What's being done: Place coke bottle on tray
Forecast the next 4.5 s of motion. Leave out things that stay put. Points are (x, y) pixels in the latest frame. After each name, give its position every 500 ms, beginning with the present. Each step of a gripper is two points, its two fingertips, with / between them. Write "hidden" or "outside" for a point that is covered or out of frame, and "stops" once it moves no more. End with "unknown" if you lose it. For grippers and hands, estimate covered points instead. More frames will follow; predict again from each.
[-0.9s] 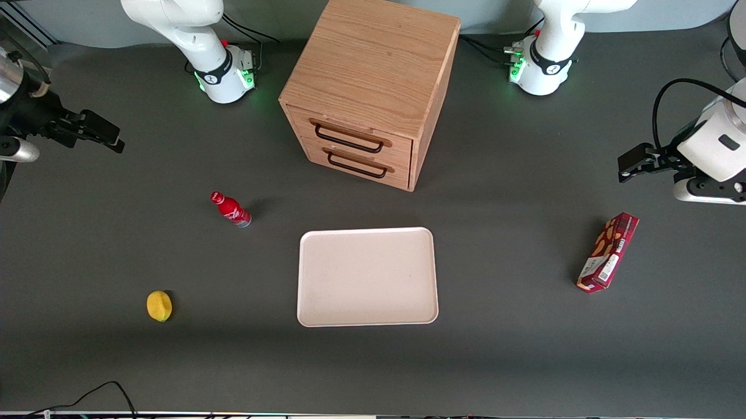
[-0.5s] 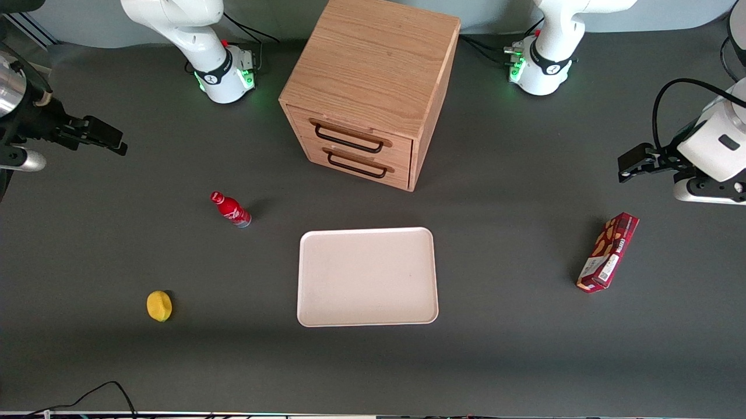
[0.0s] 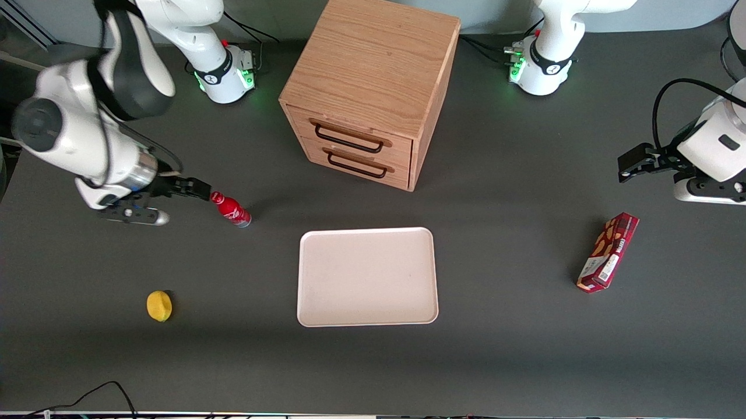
red coke bottle: (232, 211) (232, 211) (232, 211) (222, 207) (224, 220) (262, 259) (302, 292) (305, 295) (308, 298) (310, 299)
gripper: (169, 193)/(205, 196) (203, 201)/(235, 204) (214, 204)/(232, 206) (212, 202)/(223, 202) (170, 198)/(183, 198) (247, 261)/(260, 265) (293, 292)/(303, 298) (274, 275)/(304, 291) (173, 180)/(220, 188) (82, 142)/(126, 146)

